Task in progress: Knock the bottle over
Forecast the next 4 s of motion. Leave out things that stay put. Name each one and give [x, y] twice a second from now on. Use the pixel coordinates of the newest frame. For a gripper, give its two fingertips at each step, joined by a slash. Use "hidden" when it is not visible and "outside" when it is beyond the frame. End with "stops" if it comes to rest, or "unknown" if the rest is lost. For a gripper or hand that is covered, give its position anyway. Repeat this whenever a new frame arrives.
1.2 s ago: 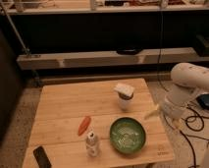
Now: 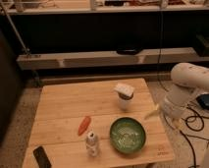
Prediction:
robot's right gripper: [173, 134]/[145, 120] [173, 134]/[145, 120] [161, 140]/[133, 129] [148, 146]/[119, 136] [137, 145]/[108, 138] [127, 147]/[98, 143] [119, 146]/[90, 144] [116, 142]/[88, 141] [112, 136]/[84, 138]

